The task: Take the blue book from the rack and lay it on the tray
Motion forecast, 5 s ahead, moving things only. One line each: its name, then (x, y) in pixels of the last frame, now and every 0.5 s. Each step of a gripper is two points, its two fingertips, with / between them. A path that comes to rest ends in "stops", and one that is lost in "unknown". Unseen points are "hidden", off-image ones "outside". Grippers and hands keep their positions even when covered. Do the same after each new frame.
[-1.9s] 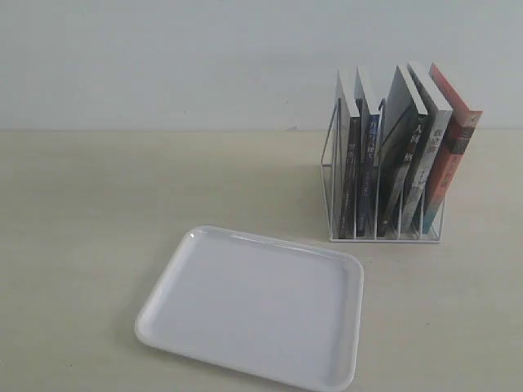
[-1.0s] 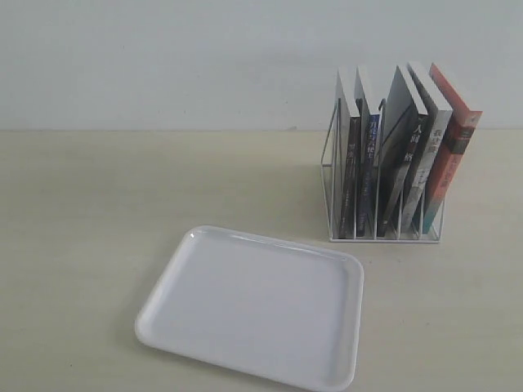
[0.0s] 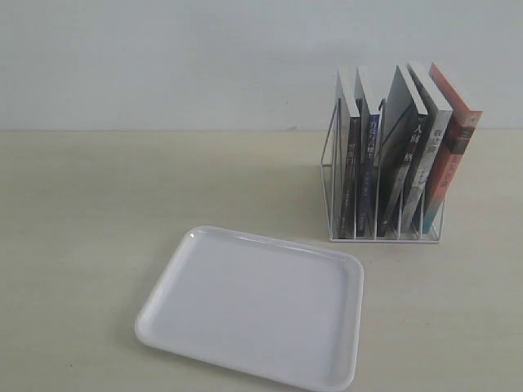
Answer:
black book with white lettering: (400, 150) (400, 150) (400, 150) (400, 150) (400, 150) (400, 150) (400, 150) (399, 150) (401, 150) (414, 69) (415, 54)
robot's right gripper: outside outside outside outside outside (392, 80)/(420, 77) (403, 93)/(416, 91) (397, 110)/(410, 108) (395, 118)/(404, 118) outside outside

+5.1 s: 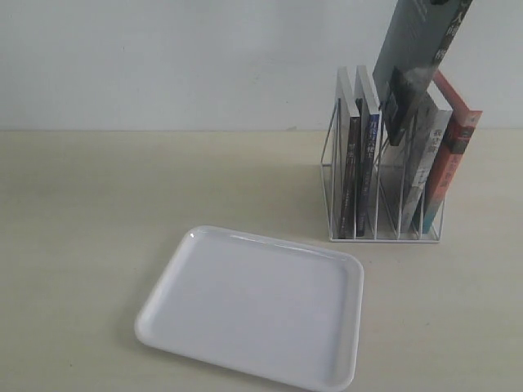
black book with white lettering: (414, 56) (406, 136) (401, 147) (404, 151) stops
robot's right gripper: outside (404, 93)/(413, 91) (392, 109)/(401, 108) (388, 87)/(426, 80) (417, 74)/(440, 68) (437, 79)/(439, 78) (416, 90)/(446, 86) (423, 89)/(439, 87) (421, 87)/(437, 85) (417, 95)/(433, 93) (421, 96)/(437, 94)

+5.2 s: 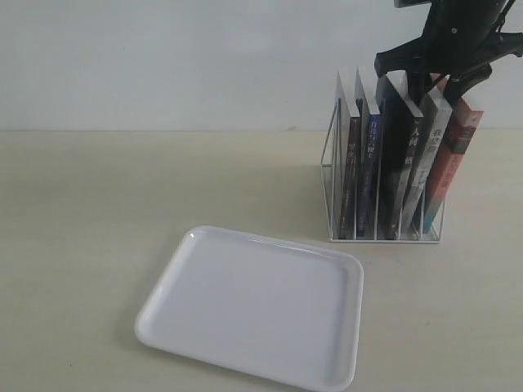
grey-white patterned book: (423, 148) (424, 148) (431, 91) (438, 45) (434, 60) (427, 107) (425, 140) (427, 154) stops
robot's right gripper: (406, 108)/(442, 102) (409, 109)/(435, 105) (420, 100)/(437, 97) outside (437, 10)/(456, 8) (415, 87)/(431, 84) (402, 84)/(439, 79) (410, 36)/(455, 32) (370, 28)/(395, 32) (336, 59)/(371, 61) (348, 63)/(384, 65)

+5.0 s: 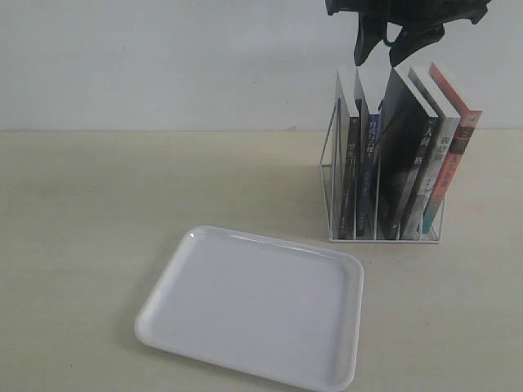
blue book with orange moon: (367, 154) (367, 154) (368, 154) (371, 153) (376, 132) (382, 69) (384, 4) hidden hidden hidden (200, 264)
robot's right gripper: (348, 63)/(384, 65) (349, 91)/(383, 91) (346, 112)/(379, 112) (358, 115)/(370, 115) (361, 110)/(371, 110) outside outside (217, 90)/(224, 83) (216, 211)/(221, 196) (203, 254)/(207, 240) (206, 282)/(209, 269)

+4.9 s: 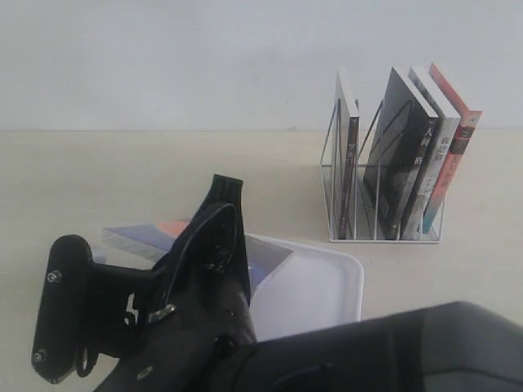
blue book with orange moon: (196, 261) (217, 275) (232, 282) (235, 304) (235, 312) (235, 316) stops
robot's right gripper: (198, 274)/(201, 261) (220, 291)/(223, 278) (231, 296)/(234, 283) (225, 329)/(239, 287) (179, 327)/(200, 289) (289, 160)/(289, 159) outside stops

